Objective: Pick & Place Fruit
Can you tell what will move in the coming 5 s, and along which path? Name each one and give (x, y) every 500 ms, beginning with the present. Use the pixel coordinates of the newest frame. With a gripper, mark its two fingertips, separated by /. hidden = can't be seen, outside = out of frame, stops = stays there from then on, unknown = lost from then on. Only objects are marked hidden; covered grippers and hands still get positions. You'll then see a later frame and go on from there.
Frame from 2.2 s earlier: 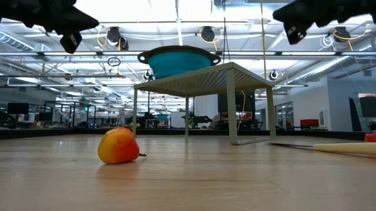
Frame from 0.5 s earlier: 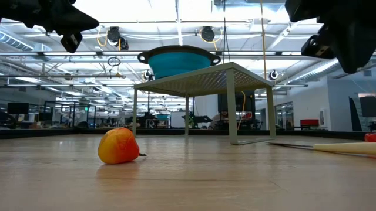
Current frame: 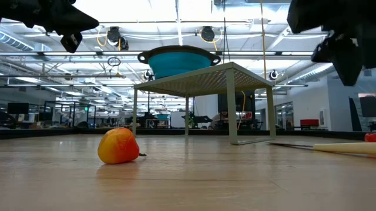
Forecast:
robot's right gripper: (371, 67)/(351, 83) outside/(363, 107) outside/(367, 116) outside/(367, 127) outside/(357, 133) outside/(357, 145) outside/(360, 150) outside/(370, 149) outside/(373, 149) outside/(369, 148) outside/(375, 148)

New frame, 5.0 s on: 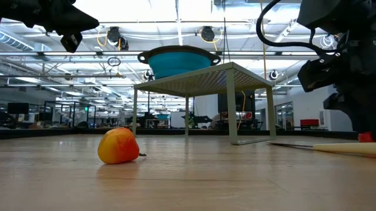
small red fruit: (370, 139) (375, 132) (343, 62) hidden hidden hidden hidden hidden (222, 12) (223, 18) (215, 26)
robot's left gripper: (99, 25)/(98, 23) (99, 25)/(98, 24) (99, 25)/(98, 24) (99, 25)/(98, 24) (99, 25)/(98, 24) (99, 26)/(98, 24) (99, 27)/(98, 25) (98, 30)/(97, 29) (97, 31)/(97, 30) (97, 31)/(97, 30) (100, 34)/(99, 33)
robot's right gripper: outside/(375, 148) outside (357, 64)/(350, 75) outside/(287, 6) outside outside outside outside (219, 3)/(219, 11) (220, 17)/(220, 23) (219, 10)/(219, 15)

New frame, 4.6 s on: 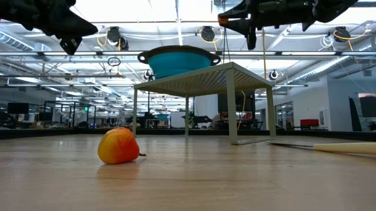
small red fruit: (223, 20) (212, 27) (202, 35) (197, 43) hidden hidden hidden hidden hidden hidden hidden
robot's right gripper: (220, 16)/(220, 21) (217, 12)/(218, 17) (198, 27)/(199, 30) (191, 45)/(192, 48) (194, 50)/(195, 52) (195, 51)/(196, 53) (195, 51)/(196, 54) (191, 55)/(192, 57) (191, 53)/(193, 57) (191, 50)/(193, 54) (200, 31)/(201, 34)

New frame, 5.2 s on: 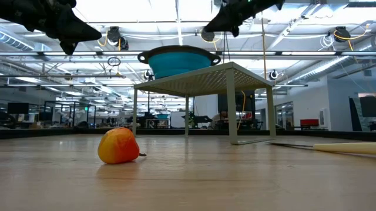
robot's left gripper: (102, 37)/(102, 36) (102, 37)/(102, 36) (102, 37)/(102, 36) (102, 37)/(102, 36) (103, 37)/(102, 36) (108, 31)/(108, 30) (122, 29)/(122, 28) (123, 20)/(123, 19) (132, 9)/(132, 8) (142, 1)/(143, 0) outside
robot's right gripper: (205, 27)/(205, 28) (214, 19)/(214, 19) (226, 16)/(226, 16) (251, 17)/(251, 17) (266, 13)/(266, 13) (282, 10)/(282, 10) (287, 24)/(287, 24) (284, 45)/(284, 45) (283, 49)/(283, 49) stops

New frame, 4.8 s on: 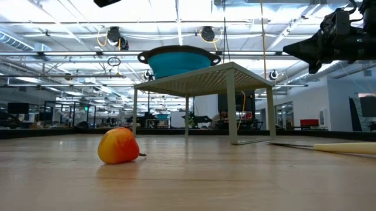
yellow-red pear: (119, 146) (119, 146) (119, 146) (119, 146) (119, 146) (119, 146) (117, 146) (110, 145) (104, 144) (102, 144) (119, 110)
robot's left gripper: outside (146, 6)/(147, 4) (138, 22)/(152, 5) (131, 26)/outside (119, 56)/(146, 27) (98, 110)/(125, 94) (102, 114)/(129, 99) (101, 145)/(128, 135) (93, 161)/(119, 153) (84, 162)/(109, 156) (87, 161)/(101, 158)

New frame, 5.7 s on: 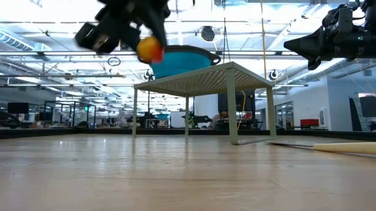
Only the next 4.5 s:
yellow-red pear: (150, 50) (171, 12) (178, 4) hidden hidden hidden (186, 0) (180, 15) (174, 33) hidden
robot's left gripper: (150, 62)/(162, 51) (170, 20)/(177, 9) (184, 8)/outside outside outside outside outside (186, 13)/(190, 8) (177, 37)/(181, 34) (176, 51)/(179, 49)

